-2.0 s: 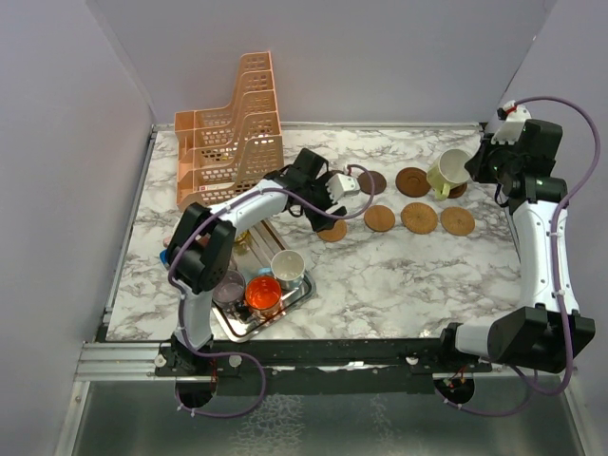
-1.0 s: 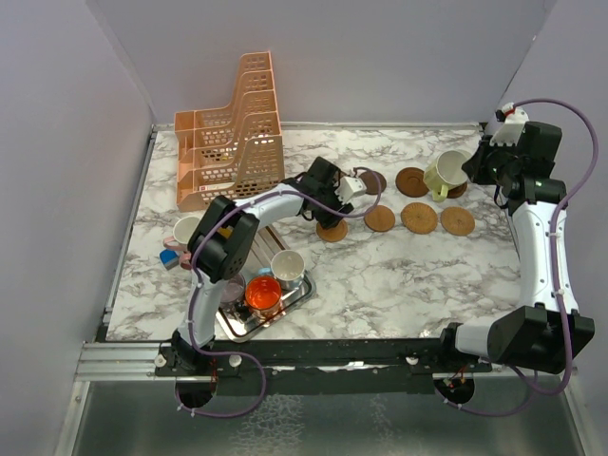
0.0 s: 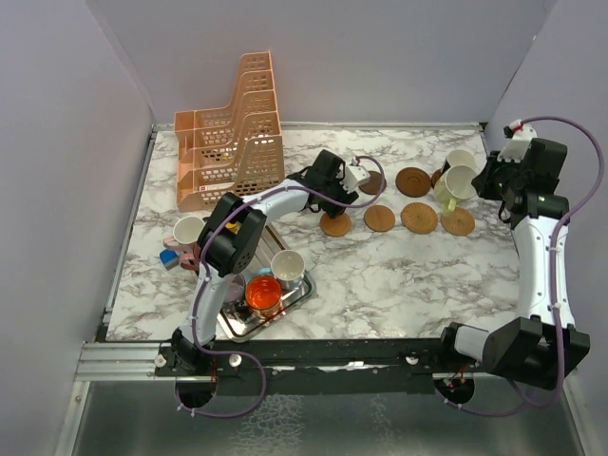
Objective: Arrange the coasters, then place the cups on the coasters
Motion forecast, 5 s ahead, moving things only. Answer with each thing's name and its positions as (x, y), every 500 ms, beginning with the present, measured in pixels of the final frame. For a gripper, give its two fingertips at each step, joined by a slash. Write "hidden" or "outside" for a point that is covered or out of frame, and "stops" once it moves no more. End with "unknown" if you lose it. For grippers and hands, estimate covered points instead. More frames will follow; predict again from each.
light green mug: (455, 187) (471, 199) (470, 205) stops
robot's left gripper: (333, 199)/(342, 212) (333, 196)/(342, 209) (336, 195)/(346, 211) (334, 183)/(347, 204) (332, 188)/(344, 211) (333, 188)/(345, 211) (331, 188)/(343, 212) (325, 187)/(337, 213) (291, 213)/(300, 238) (281, 239)/(284, 255) (289, 256)/(290, 261)
robot's right gripper: (476, 181)/(478, 181) (494, 194)/(496, 194) (489, 201)/(491, 202) (485, 207)/(487, 208) (488, 202)/(490, 203) (486, 203)/(488, 204) (485, 205)/(488, 206) (482, 200)/(490, 202) (486, 180)/(504, 182) (482, 170)/(501, 171) (476, 171)/(495, 171)

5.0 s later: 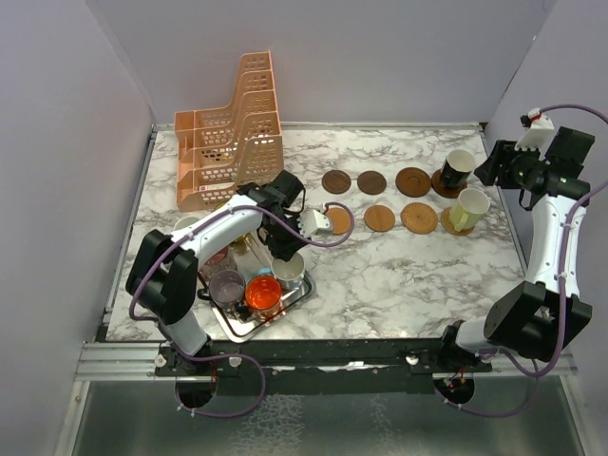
light blue mug: (287, 269) (301, 246) (326, 191) (353, 181) (357, 183) (358, 184) (360, 187) (366, 191) stops
robot's left gripper: (289, 256)/(290, 261) (299, 237)/(300, 239) (320, 180)/(322, 182) (343, 172)/(344, 173) (347, 177)/(349, 178) (349, 179)/(350, 179) (351, 181)/(353, 182) (361, 187)/(362, 187) stops
robot's right gripper: (476, 171)/(495, 171) (456, 169)/(473, 167) (387, 191)/(399, 177) (359, 204)/(371, 180) (356, 197)/(371, 174) (354, 197)/(369, 173) (352, 200)/(368, 175) (348, 206)/(364, 179) (351, 204)/(369, 177) (353, 207)/(370, 180) (355, 205)/(370, 182)

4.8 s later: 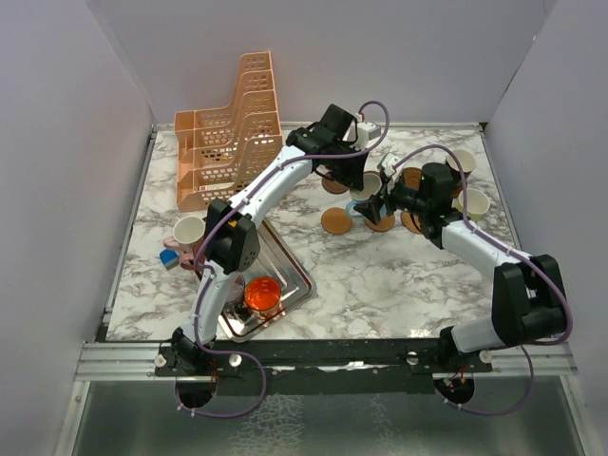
light blue mug: (368, 192) (370, 192) (384, 185) (399, 178) (408, 171) (410, 168) (406, 165) (406, 164) (404, 176) (403, 179) (403, 182)
robot's left gripper: (359, 186)/(361, 187) (351, 173)/(362, 178) (339, 147)/(354, 154) (340, 151)/(354, 158) (341, 152)/(355, 159) (341, 155)/(356, 162) (348, 160)/(359, 170) (372, 168)/(379, 183) (379, 185)/(382, 193) (380, 187)/(384, 196) (383, 194)/(384, 197)
robot's right gripper: (354, 206)/(370, 182) (358, 203)/(376, 182) (378, 190)/(399, 175) (385, 181)/(407, 168) (394, 172)/(418, 161) (397, 169)/(420, 158) (392, 168)/(413, 156) (391, 166)/(411, 151) (387, 180)/(406, 166) (386, 183)/(405, 169) (387, 186)/(407, 172)

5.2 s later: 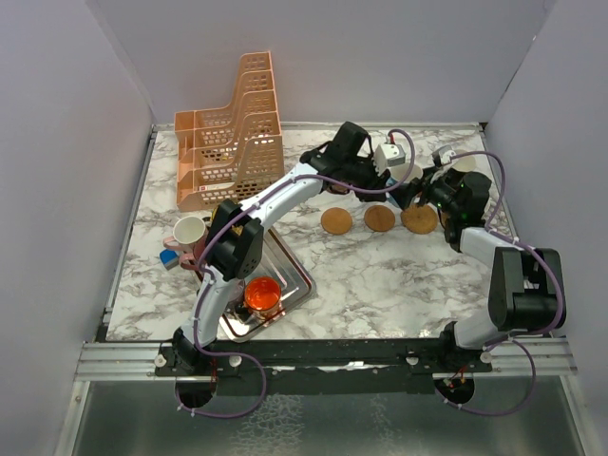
light blue mug: (404, 183) (402, 185) (400, 188) (396, 192) (390, 195) (388, 196) (383, 200) (381, 195) (378, 188) stops
robot's left gripper: (382, 194)/(384, 198) (380, 195)/(382, 198) (379, 196)/(381, 199) (376, 195)/(379, 198) (368, 194)/(371, 196) (369, 192)/(372, 194) (364, 198)/(367, 201) (361, 192)/(364, 195) (358, 186)/(360, 189) stops
robot's right gripper: (387, 187)/(407, 172) (386, 189)/(406, 175) (386, 191)/(405, 179) (384, 192)/(405, 184) (376, 196)/(399, 191) (376, 193)/(402, 190) (381, 184)/(409, 180) (389, 167)/(418, 162) (392, 167)/(412, 166) (387, 183)/(403, 183) (390, 184)/(397, 184)

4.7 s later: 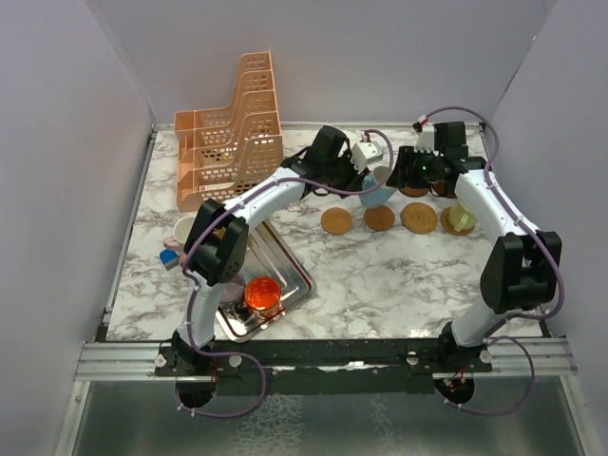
light blue mug: (377, 187) (376, 187) (377, 186) (385, 180) (405, 167) (415, 162) (416, 166) stops
robot's left gripper: (358, 185)/(361, 189) (358, 185)/(361, 189) (359, 188)/(361, 192) (360, 178)/(371, 203) (345, 171)/(356, 197) (339, 173)/(349, 201) stops
robot's right gripper: (388, 183)/(401, 183) (390, 183)/(396, 184) (394, 180)/(396, 180) (401, 174)/(403, 174) (418, 151)/(420, 151) (425, 144)/(427, 143) (427, 153)/(428, 152) stops

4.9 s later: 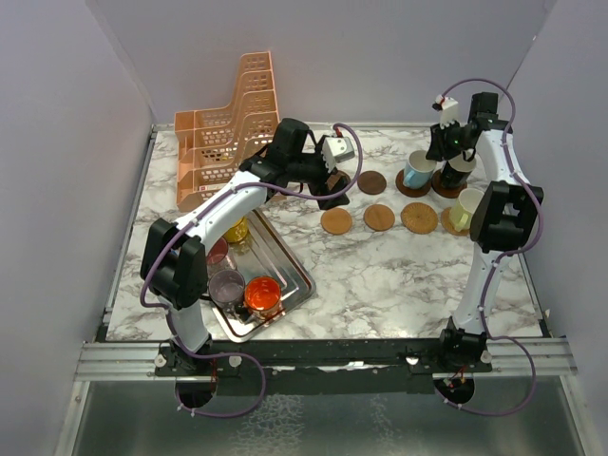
pink mug with maroon interior: (213, 256) (213, 256) (213, 256) (213, 256) (213, 256) (213, 257) (215, 258) (230, 246) (277, 210) (323, 191) (347, 187)
robot's left gripper: (339, 173)/(349, 201) (330, 173)/(341, 203) (267, 184)/(282, 212) (226, 207)/(235, 233) (215, 225)/(216, 246) (218, 235)/(218, 244) (218, 240)/(218, 243) (229, 232)/(229, 235) (271, 192)/(272, 195) (325, 177)/(326, 179) (332, 172)/(334, 174)
robot's right gripper: (427, 157)/(431, 155) (426, 151)/(437, 145) (428, 137)/(444, 128) (408, 173)/(421, 162) (406, 171)/(419, 159) (405, 173)/(418, 162) (404, 174)/(417, 163) (404, 175)/(417, 164) (405, 170)/(419, 160) (398, 180)/(412, 171) (382, 189)/(394, 180)

